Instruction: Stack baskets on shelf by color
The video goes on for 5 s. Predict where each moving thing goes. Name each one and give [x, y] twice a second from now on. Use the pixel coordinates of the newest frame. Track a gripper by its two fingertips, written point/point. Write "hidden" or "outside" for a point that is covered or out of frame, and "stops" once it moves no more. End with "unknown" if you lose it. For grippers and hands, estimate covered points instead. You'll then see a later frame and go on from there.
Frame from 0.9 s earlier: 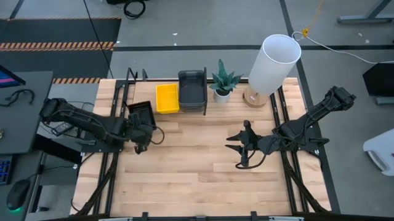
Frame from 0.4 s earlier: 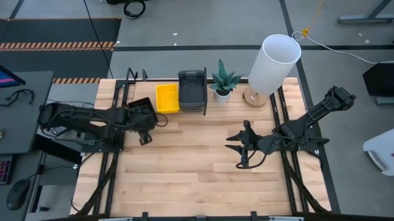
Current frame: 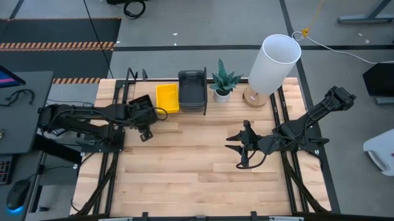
small black basket: [142, 110] [142, 107] [140, 103] [140, 102] [140, 102] [141, 102] [141, 101] [142, 99] [145, 98] stops
robot's left gripper: [147, 123]/[148, 125] [145, 119]/[147, 122] [144, 113]/[145, 113] [148, 111]/[149, 114] [149, 110]/[151, 113] [147, 111]/[150, 119] [146, 110]/[147, 114] [145, 110]/[146, 112] [146, 111]/[146, 111] [146, 107]/[146, 110] [146, 107]/[147, 113]

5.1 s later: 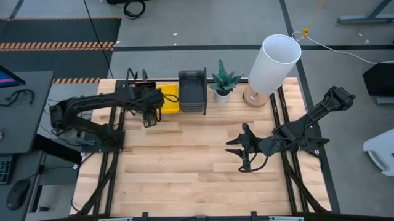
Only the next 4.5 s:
robot's left gripper: [149, 107]/[151, 114] [163, 118]/[164, 124] [164, 129]/[164, 134] [160, 127]/[160, 132] [158, 131]/[157, 136] stops
robot's right gripper: [225, 150]/[225, 144] [226, 148]/[226, 143] [235, 140]/[234, 138] [239, 130]/[239, 130] [242, 127]/[241, 127] stops

